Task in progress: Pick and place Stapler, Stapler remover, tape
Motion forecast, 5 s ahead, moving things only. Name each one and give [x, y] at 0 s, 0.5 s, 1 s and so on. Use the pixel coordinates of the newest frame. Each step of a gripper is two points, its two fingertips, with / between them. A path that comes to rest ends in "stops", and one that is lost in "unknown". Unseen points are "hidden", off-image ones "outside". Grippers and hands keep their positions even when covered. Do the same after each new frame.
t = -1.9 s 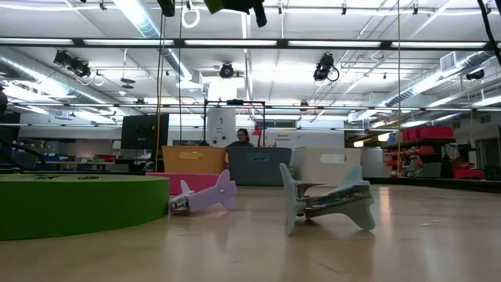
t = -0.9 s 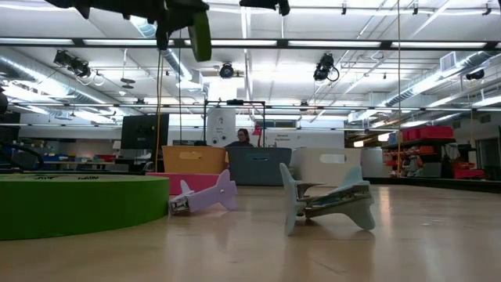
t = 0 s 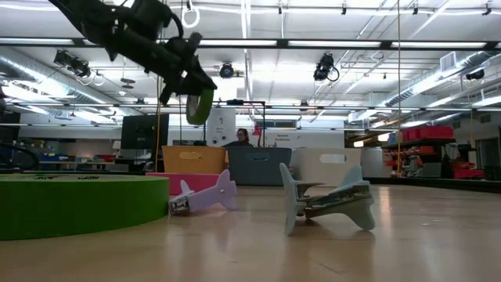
green tape roll: [200, 103] [196, 126] [195, 136] [195, 137] [193, 139] [198, 148] hidden hidden hidden hidden hidden
robot's left gripper: [212, 95]/[216, 90] [209, 123]/[213, 119] [207, 127]/[212, 123] [205, 130]/[209, 126] [204, 132]/[210, 127] [202, 134]/[213, 124] [202, 134]/[213, 124] [201, 135]/[210, 128] [205, 131]/[212, 125] [207, 152]/[214, 146] [205, 159]/[211, 154]

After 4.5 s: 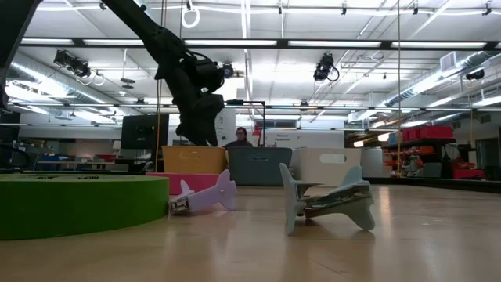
robot's left gripper: [207, 152]/[214, 146] [205, 159]/[211, 154] [205, 165]/[212, 162] [207, 165]/[210, 163] [206, 165]/[209, 163] [211, 152]/[213, 152] [208, 151]/[210, 151] stops

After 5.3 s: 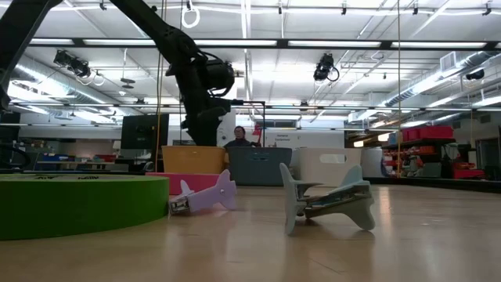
robot's left gripper: [207, 152]/[213, 151] [217, 128]/[223, 122] [216, 125]/[217, 118] [208, 129]/[211, 123] [180, 153]/[183, 149] [181, 162]/[187, 161] [182, 161]/[188, 161] [177, 175]/[182, 178] stops

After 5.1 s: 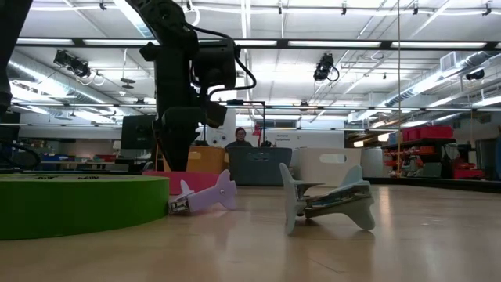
pink tape roll: [184, 183] [201, 152] [215, 122] [214, 113] [207, 117] [207, 125] [205, 142] [203, 147] hidden hidden hidden
robot's left gripper: [177, 178]/[178, 178] [193, 155]/[195, 154] [212, 117]/[214, 116] [201, 115]/[204, 114] [196, 117]/[198, 117] [194, 123]/[197, 123] [194, 137]/[197, 138] [191, 144]/[195, 145] [188, 143]/[196, 145] [197, 122]/[204, 122] [206, 115]/[211, 115]

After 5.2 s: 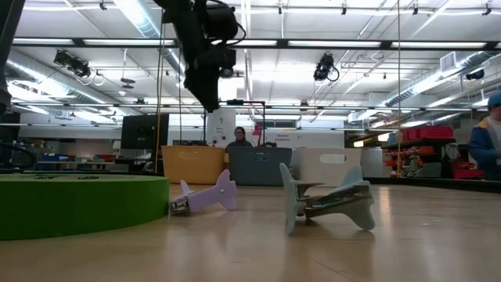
robot's left gripper: [210, 111]/[214, 108] [209, 83]/[209, 74] [201, 64]/[193, 49] [185, 44]/[167, 24] [178, 37]/[156, 15] [168, 60]/[153, 38] [147, 95]/[127, 82] [128, 135]/[105, 128] [117, 163]/[99, 160] [91, 197]/[70, 203] [82, 199]/[69, 202]

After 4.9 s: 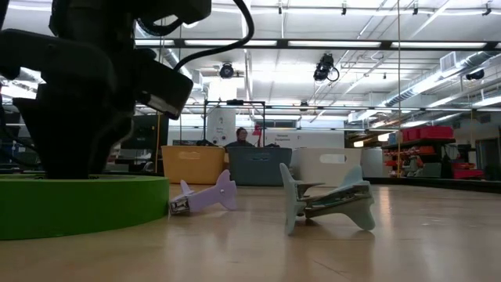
green tape roll: [64, 205] [56, 192] [95, 134] [172, 103] [186, 111] [200, 119] [205, 126] [207, 133] [210, 140] stops
robot's left gripper: [85, 199]/[70, 202] [77, 199]/[69, 200] [124, 151]/[120, 148] [178, 115]/[178, 114] [197, 113]/[200, 113] [191, 122]/[194, 122] [191, 129]/[195, 129] [198, 132]/[202, 132] [196, 142]/[201, 142] [196, 142]/[201, 142] [191, 142]/[197, 143]

